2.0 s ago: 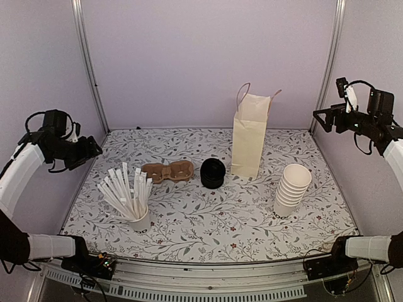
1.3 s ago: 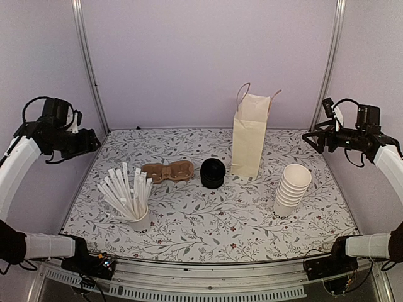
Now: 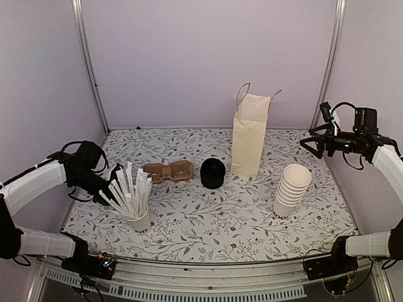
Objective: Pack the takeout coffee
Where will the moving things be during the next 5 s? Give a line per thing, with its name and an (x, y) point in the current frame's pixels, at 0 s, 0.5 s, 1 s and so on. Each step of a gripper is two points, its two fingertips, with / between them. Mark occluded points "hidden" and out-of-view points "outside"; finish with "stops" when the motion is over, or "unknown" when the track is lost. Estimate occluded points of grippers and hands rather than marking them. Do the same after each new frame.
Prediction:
paper cup of wrapped straws: (132, 197) (132, 179) (118, 163) (113, 155) stops
stack of white paper cups: (292, 191) (292, 191) (292, 191) (292, 191) (292, 191) (292, 191) (292, 191) (292, 191) (292, 191) (293, 185) (295, 178)
single white paper cup: (295, 181) (295, 181) (295, 181) (295, 181) (295, 181) (295, 181) (295, 181) (295, 181) (295, 181) (296, 175) (298, 168)
robot's left gripper: (125, 203)/(131, 202) (125, 189)/(125, 188) (107, 174)/(107, 174) (106, 165)/(107, 165) (102, 163)/(108, 160) (83, 123)/(93, 119) (161, 124)/(172, 131) (221, 158)/(230, 168) (245, 160)/(254, 166) (251, 163)/(259, 169) (248, 168)/(257, 174)
robot's right gripper: (301, 142)/(311, 132) (301, 142)/(311, 132) (301, 143)/(310, 132) (300, 144)/(310, 133) (300, 144)/(310, 133) (300, 144)/(309, 135) (307, 138)/(314, 129) (293, 170)/(292, 159) (296, 186)/(294, 175) (299, 187)/(298, 183) (298, 177)/(298, 176)

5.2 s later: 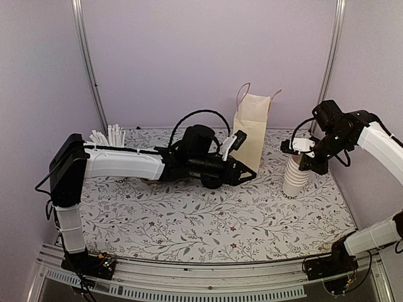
stack of white paper cups: (297, 175) (298, 167) (299, 162) stops
single white paper cup: (299, 165) (303, 146) (301, 139) (279, 156) (245, 187) (218, 217) (219, 211) stops
robot's left gripper: (247, 170)/(255, 176) (243, 171)/(251, 177) (236, 161)/(245, 168) (208, 147)/(219, 154) (186, 152)/(200, 158) (181, 158)/(195, 164) (182, 155)/(195, 162) (190, 155)/(200, 160) (199, 155)/(206, 159) (200, 161)/(207, 165) (201, 162)/(207, 165)
robot's right gripper: (301, 168)/(301, 167) (303, 142)/(303, 141) (303, 135)/(303, 135) (283, 165)/(283, 164) (245, 196)/(244, 196) (223, 219)/(222, 215) (241, 197)/(239, 185) (267, 191)/(268, 183) (266, 187)/(267, 178) stops

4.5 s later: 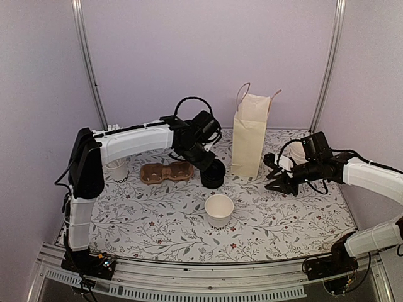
black plastic lid: (213, 169) (213, 169) (213, 169) (213, 169) (213, 170) (213, 170) (214, 170) (214, 165) (214, 159) (215, 146) (215, 136)
robot's left gripper: (200, 161)/(207, 165) (201, 162)/(207, 165) (202, 164)/(206, 167) (202, 162)/(205, 165) (199, 148)/(206, 152) (204, 162)/(208, 165) (204, 160)/(209, 163) (204, 161)/(207, 163) (204, 153)/(206, 154) (211, 149)/(212, 150) (208, 134)/(209, 134)
robot's right gripper: (266, 187)/(268, 177) (267, 187)/(268, 177) (267, 186)/(269, 177) (267, 187)/(269, 177) (267, 187)/(269, 177) (267, 187)/(269, 178) (267, 187)/(269, 178) (267, 187)/(268, 178) (267, 187)/(269, 178) (265, 181)/(267, 168) (249, 136)/(250, 117)

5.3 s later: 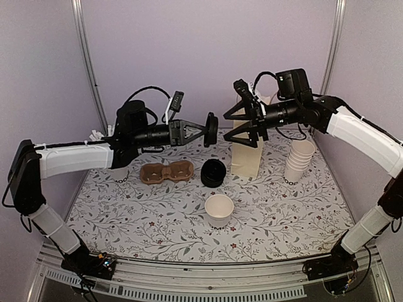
black plastic lid: (211, 130) (203, 121) (202, 123) (200, 123) (198, 125) (202, 129) (220, 163) (217, 196) (218, 203) stops
robot's left gripper: (205, 129)/(206, 129) (201, 120)/(201, 120) (201, 122)/(201, 122) (201, 123)/(201, 123) (201, 124)/(201, 124) (196, 130)/(197, 128) (168, 125)/(175, 124) (160, 134)/(167, 133) (156, 127)/(164, 127) stops
robot's right gripper: (226, 137)/(226, 117) (210, 139)/(210, 117) (205, 136)/(205, 116) (202, 134)/(204, 116) (200, 133)/(202, 118) (203, 136)/(206, 121) (226, 171)/(224, 150) (223, 204)/(216, 185) (225, 210)/(217, 192) stops

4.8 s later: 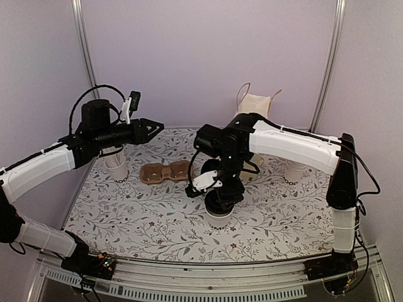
robot's left gripper: (155, 126)/(163, 126) (155, 126)/(162, 126) (155, 127)/(162, 126) (155, 127)/(162, 127) (155, 127)/(162, 127) (155, 127)/(162, 127) (156, 127)/(163, 127) (159, 132)/(167, 132) (183, 170)/(193, 172) (203, 187)/(212, 191) (210, 195)/(219, 200)
robot's right gripper: (225, 209)/(218, 191) (225, 210)/(218, 193) (226, 209)/(219, 191) (226, 212)/(218, 194) (227, 213)/(219, 195) (226, 214)/(217, 194) (226, 215)/(216, 194) (230, 211)/(220, 187) (249, 192)/(249, 180) (242, 200)/(243, 190) (230, 210)/(231, 201)

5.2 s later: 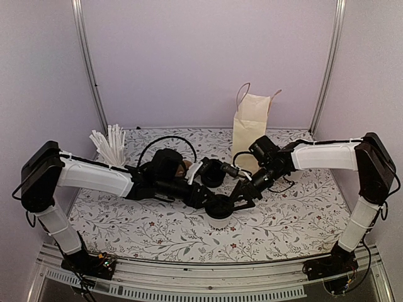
single white paper cup: (219, 212) (217, 211) (216, 211) (215, 211) (215, 211) (214, 209) (212, 208) stops
black plastic lid: (219, 206) (217, 205) (216, 205) (215, 206) (215, 206) (214, 205) (213, 205) (213, 203) (210, 202) stops
robot's left gripper: (211, 197)/(219, 201) (212, 197)/(219, 200) (212, 196)/(217, 199) (213, 196)/(218, 199) (213, 196)/(217, 199) (213, 194)/(220, 198) (214, 184)/(226, 190) (203, 188)/(215, 193) (202, 186)/(209, 190) (206, 186)/(211, 189) (192, 170)/(203, 172)
robot's right gripper: (228, 209)/(230, 201) (226, 208)/(227, 204) (227, 208)/(226, 205) (229, 209)/(229, 207) (229, 210)/(230, 210) (228, 211)/(228, 211) (227, 214)/(228, 211) (226, 213)/(227, 209) (226, 211)/(227, 206) (227, 209)/(228, 203) (225, 191)/(226, 185)

